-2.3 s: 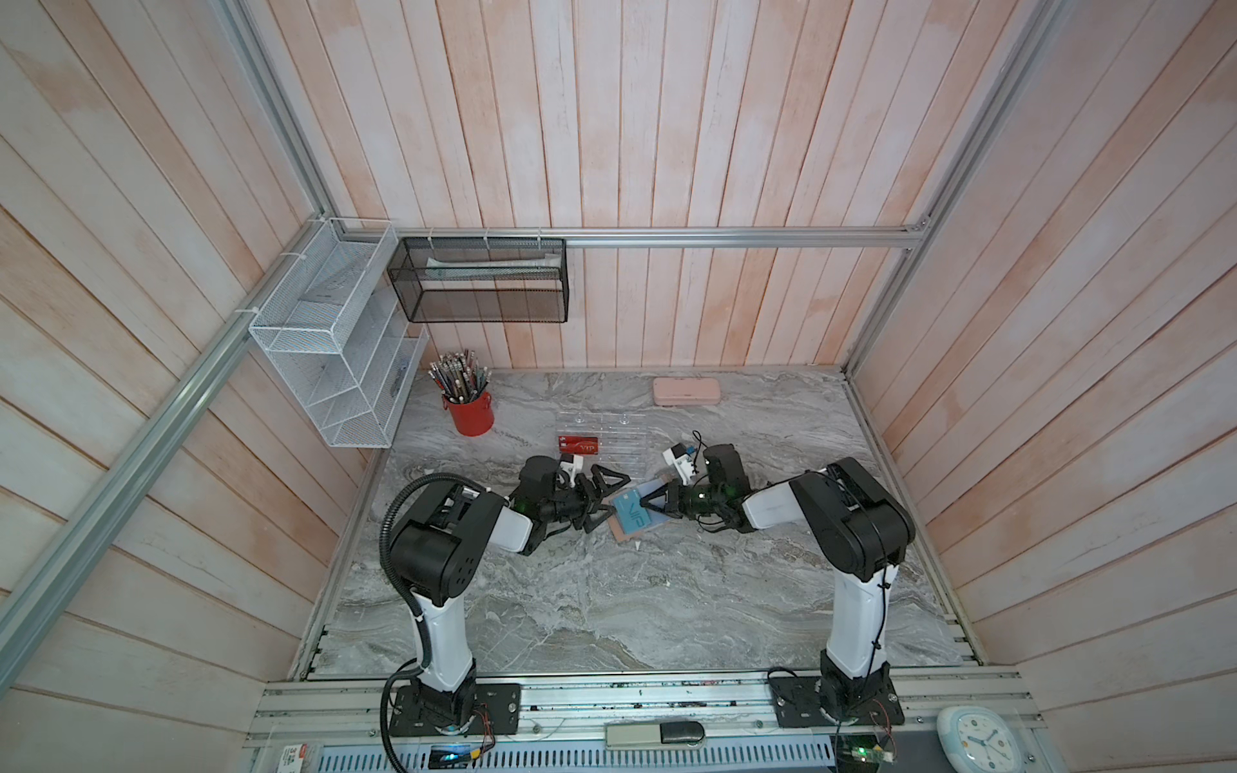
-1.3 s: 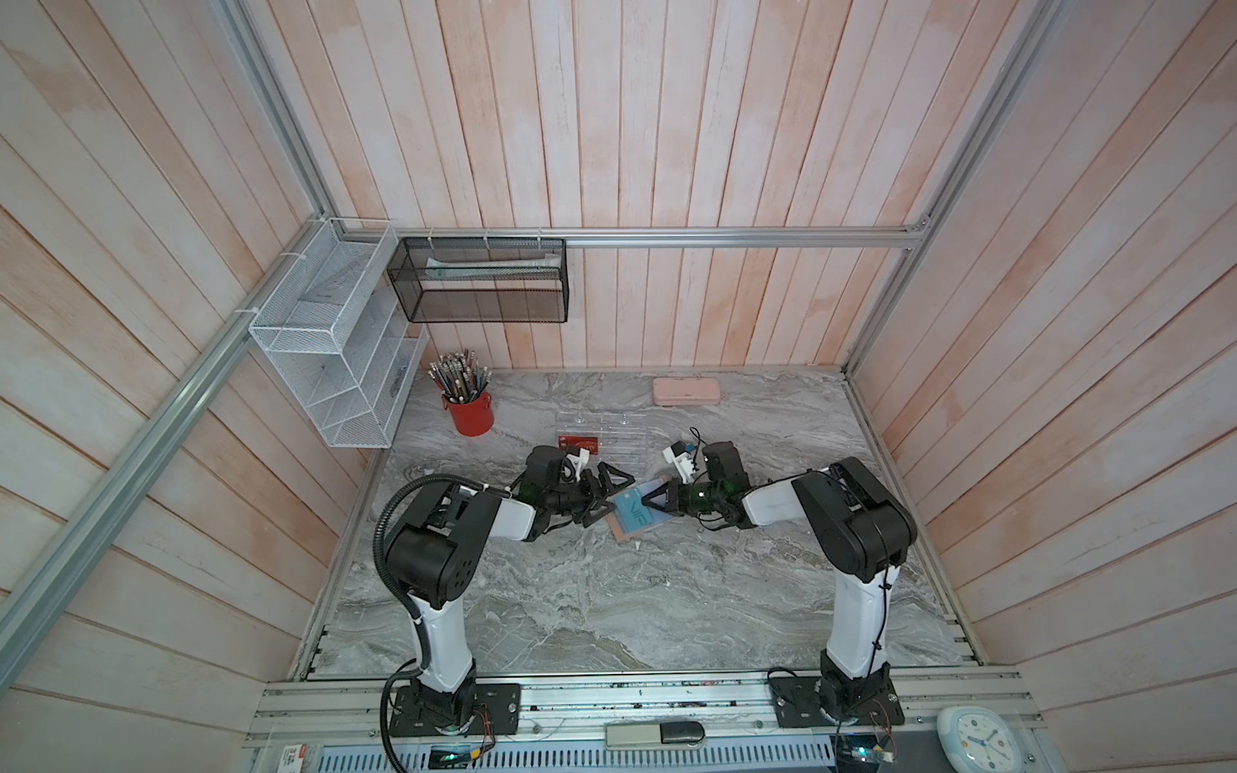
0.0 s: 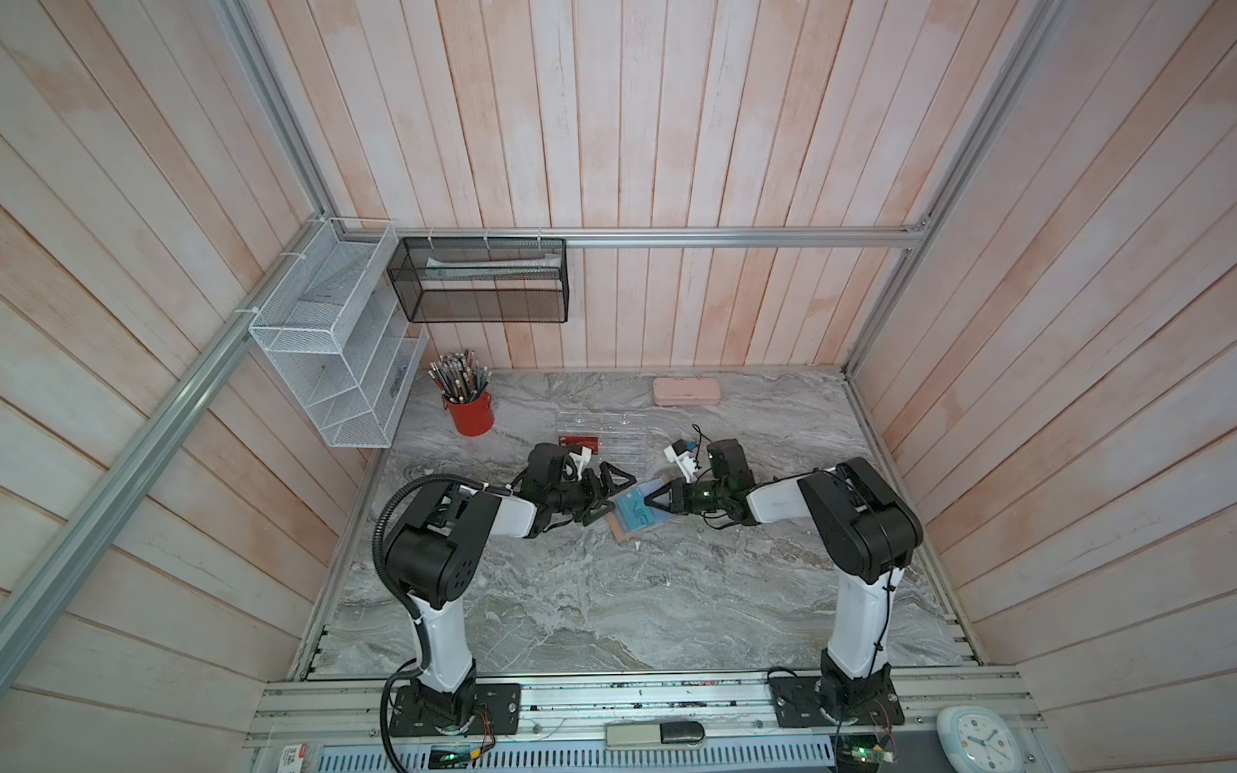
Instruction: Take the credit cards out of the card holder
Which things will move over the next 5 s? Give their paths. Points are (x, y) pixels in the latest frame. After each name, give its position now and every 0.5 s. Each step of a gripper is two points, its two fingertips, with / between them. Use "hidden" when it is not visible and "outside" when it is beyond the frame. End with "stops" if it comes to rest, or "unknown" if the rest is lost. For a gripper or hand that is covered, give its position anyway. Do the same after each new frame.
teal credit card: (634, 508) (634, 508) (634, 508) (634, 508) (634, 508) (634, 508) (639, 506) (645, 503) (651, 499) (658, 494) (655, 484)
robot's left gripper: (614, 506)/(635, 482) (614, 506)/(635, 482) (614, 506)/(635, 482) (614, 506)/(635, 482) (614, 506)/(635, 482) (614, 506)/(635, 482) (614, 506)/(635, 483) (613, 506)/(636, 484) (609, 506)/(635, 487) (599, 508)/(631, 491) (570, 466)/(612, 454)
robot's right gripper: (645, 501)/(646, 501) (646, 503)/(647, 503) (649, 501)/(650, 501) (647, 503)/(651, 505) (644, 505)/(647, 507) (642, 505)/(643, 505) (646, 504)/(646, 504) (652, 500)/(653, 501) (659, 498)/(659, 498) (665, 492)/(665, 492) (670, 477)/(670, 477)

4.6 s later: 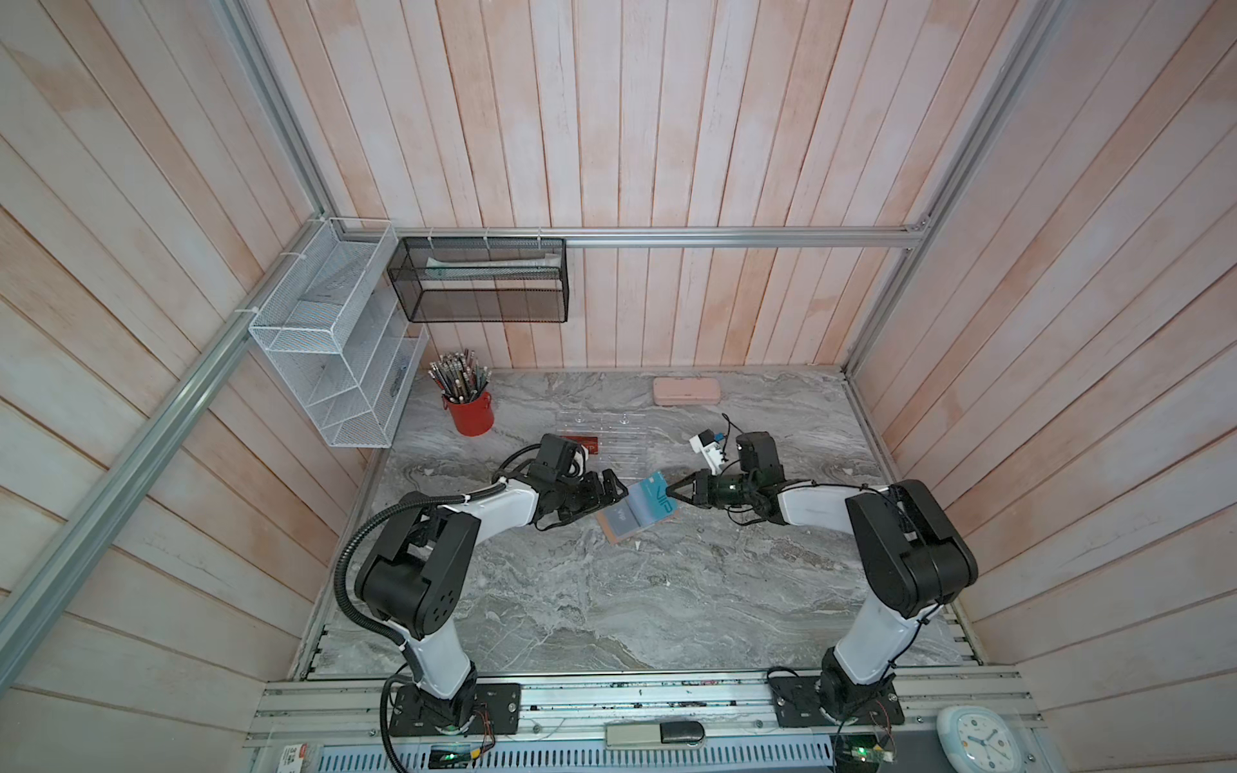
teal credit card: (659, 493) (654, 482) (646, 470) (618, 471) (610, 477) stops
robot's left gripper: (592, 508)/(627, 492) (561, 458)/(604, 446) (517, 447)/(562, 431) (519, 472)/(551, 441) (566, 486)/(578, 445) (576, 491)/(585, 450) (592, 493)/(598, 459) (593, 489)/(598, 460) (594, 490)/(598, 463) stops
robot's right gripper: (667, 491)/(667, 492) (668, 476)/(668, 476) (653, 467)/(653, 467) (618, 469)/(619, 469) (616, 482)/(616, 481) stops

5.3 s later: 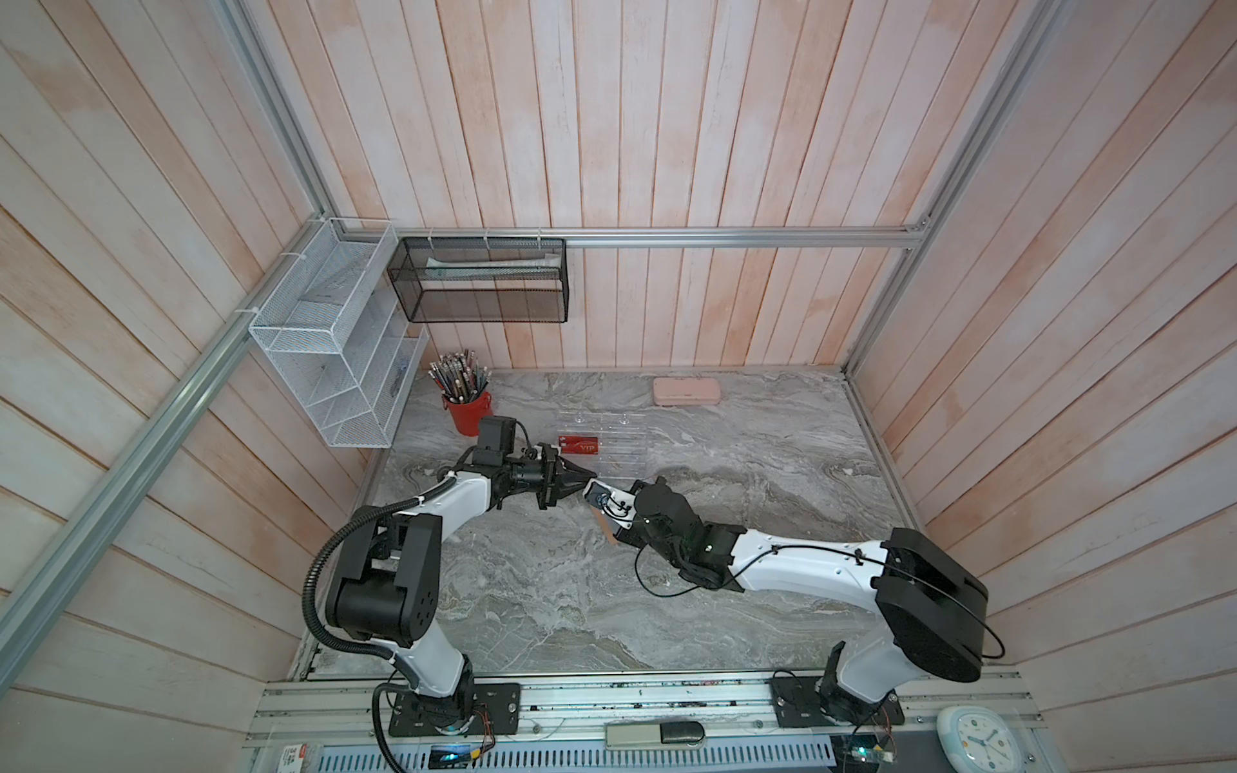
robot's left gripper: (595, 481)/(596, 476) (596, 481)/(596, 480) (596, 483)/(596, 482) (590, 463)/(590, 462) (581, 463)/(581, 462) (581, 468)/(581, 467) (579, 472)/(579, 471) (577, 475)/(577, 474) (575, 474)/(575, 473) (564, 482)/(565, 462) (539, 492)/(537, 446)
robot's right gripper: (613, 492)/(614, 491) (614, 491)/(614, 490) (611, 488)/(633, 460) (617, 399)/(668, 387) (602, 479)/(624, 445) (597, 491)/(605, 466) (591, 486)/(595, 468) (591, 476)/(591, 473) (588, 475)/(588, 475) (584, 480)/(584, 479) (579, 460)/(579, 459)

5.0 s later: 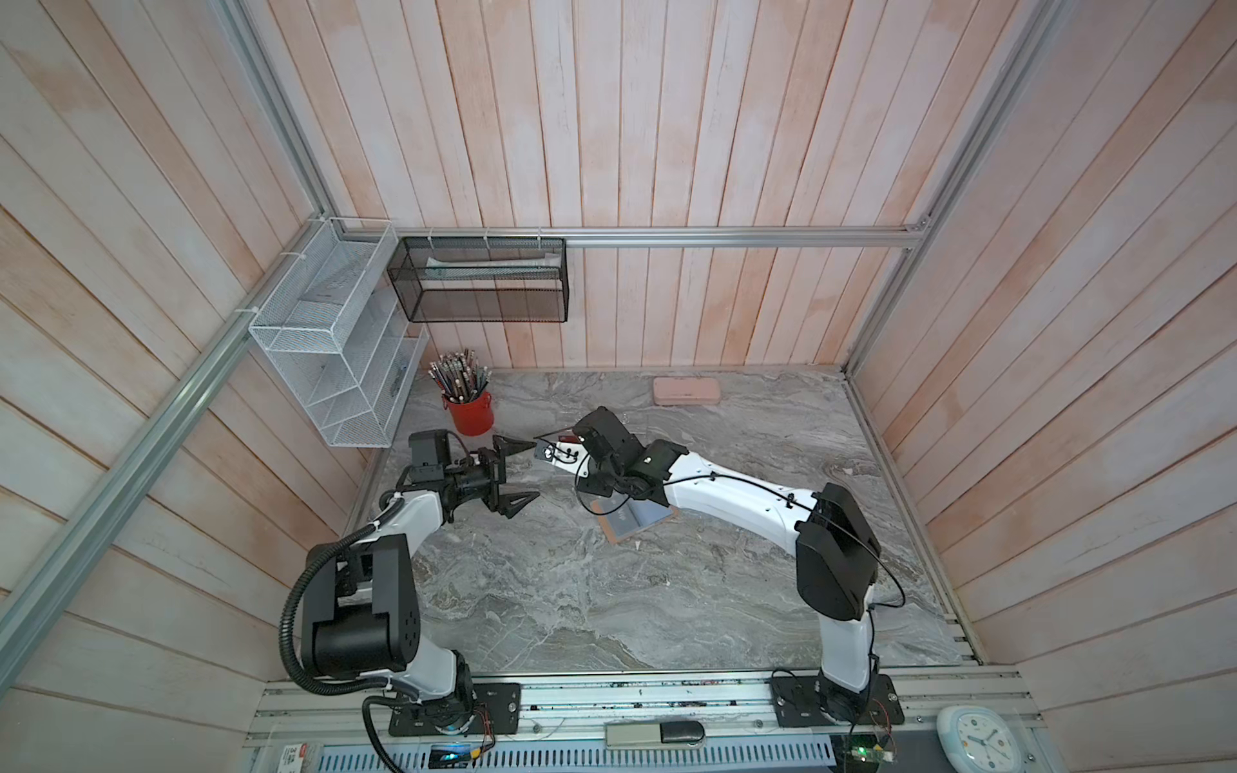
robot's left gripper: (539, 492)/(537, 446) (531, 511)/(528, 465) (525, 510)/(524, 466) (524, 509)/(525, 466) (523, 509)/(525, 465) (524, 509)/(525, 466) (523, 509)/(525, 466) (523, 509)/(525, 466) (523, 510)/(525, 466) (520, 507)/(523, 464) (515, 484)/(519, 443)
robot's right gripper: (579, 460)/(579, 459) (575, 454)/(575, 453) (578, 454)/(578, 454) (575, 463)/(575, 462) (574, 465)/(574, 464) (576, 468)/(576, 467) (574, 467)/(574, 466) (573, 469)/(573, 462) (571, 470)/(572, 457) (564, 460)/(567, 439) (563, 442)/(588, 401)

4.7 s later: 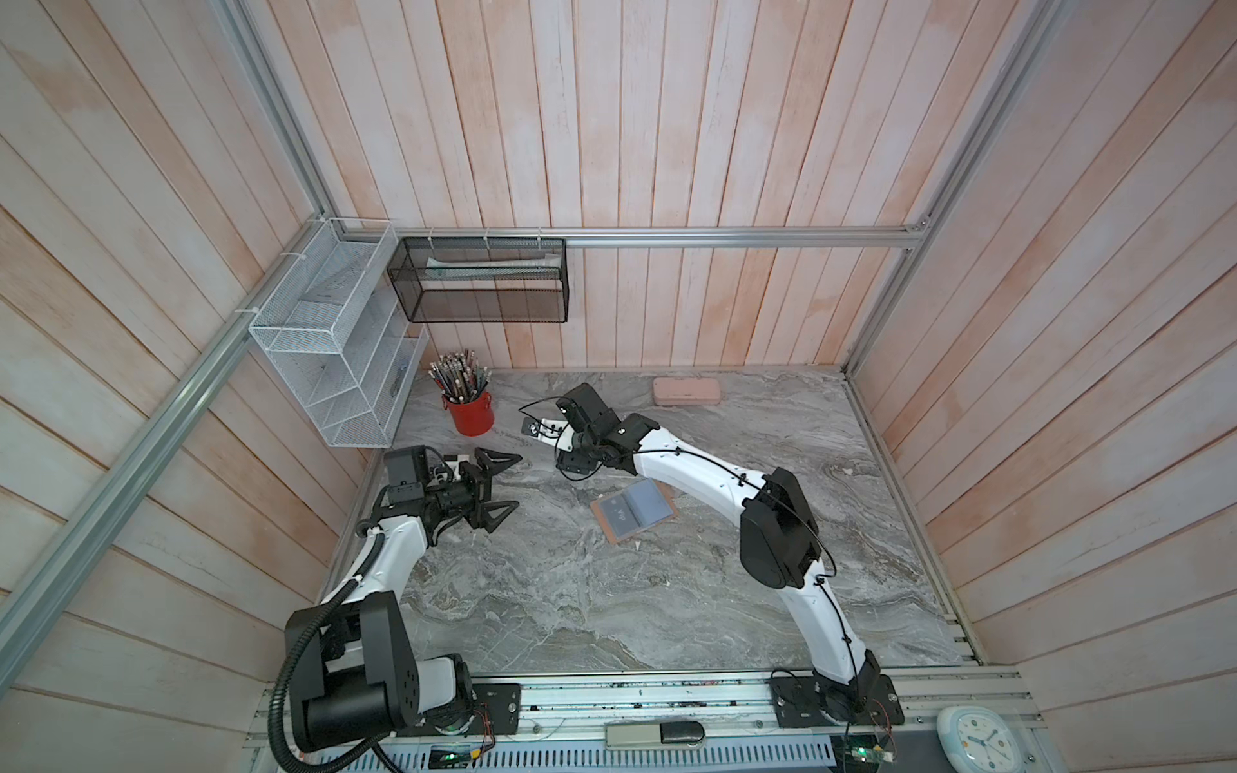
robot's left gripper: (517, 501)/(520, 458) (518, 474)/(524, 435) (523, 475)/(530, 436) (523, 476)/(531, 437) (523, 477)/(531, 438) (523, 477)/(531, 438) (521, 474)/(531, 435) (524, 444)/(538, 410) (536, 415)/(556, 388) (552, 421)/(574, 396) (555, 429)/(577, 405)
robot's right gripper: (562, 457)/(571, 419) (582, 442)/(612, 408) (582, 469)/(608, 434) (576, 464)/(602, 430) (575, 457)/(601, 424) (574, 443)/(601, 411) (582, 435)/(614, 404) (642, 404)/(685, 393) (627, 409)/(663, 406) (618, 403)/(650, 402) (614, 413)/(645, 411)

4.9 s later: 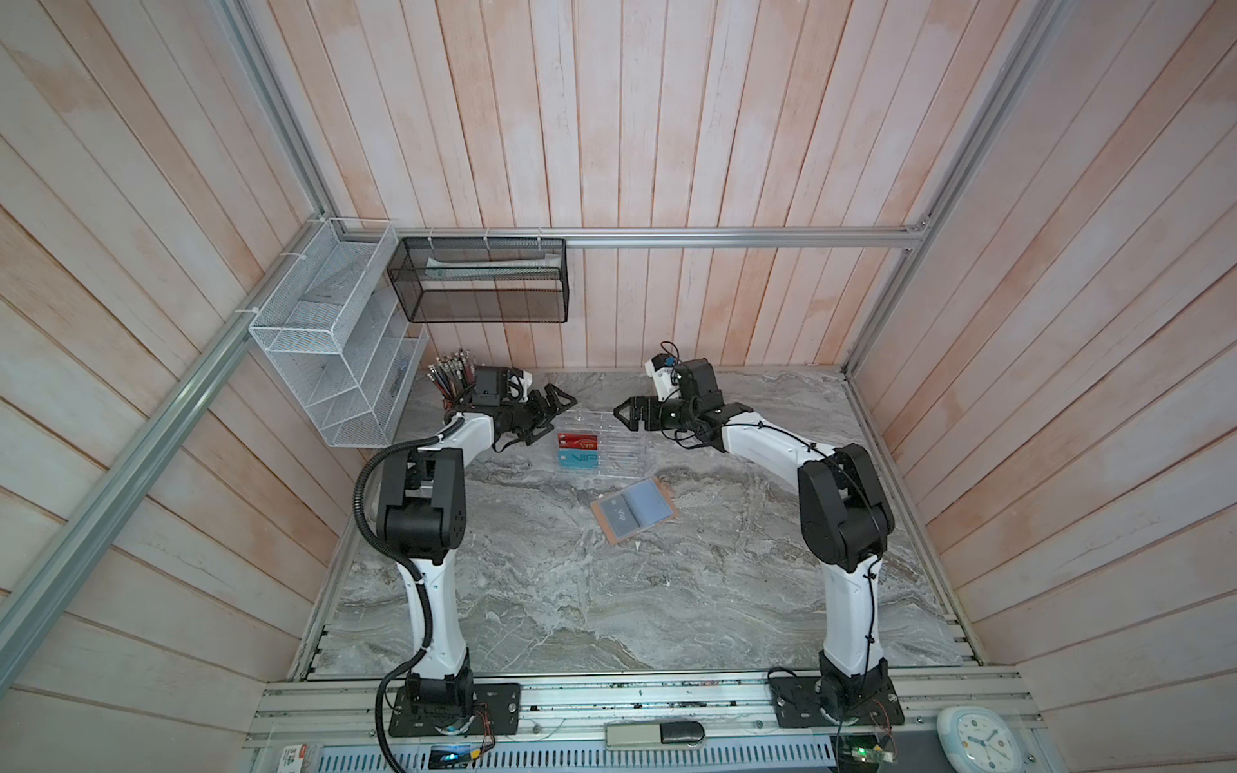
robot's left gripper: (554, 425)/(576, 401) (557, 437)/(579, 412) (557, 437)/(580, 413) (552, 430)/(578, 407) (546, 412)/(576, 390) (551, 464)/(581, 442) (555, 473)/(584, 452) stops
robot's right gripper: (615, 412)/(645, 410) (613, 414)/(643, 412) (612, 433)/(643, 430) (615, 420)/(646, 416) (629, 418)/(662, 412) (632, 492)/(666, 484) (627, 493)/(664, 489) (633, 449)/(670, 451) (644, 451)/(684, 452) (654, 443)/(695, 441) (651, 447)/(692, 439)

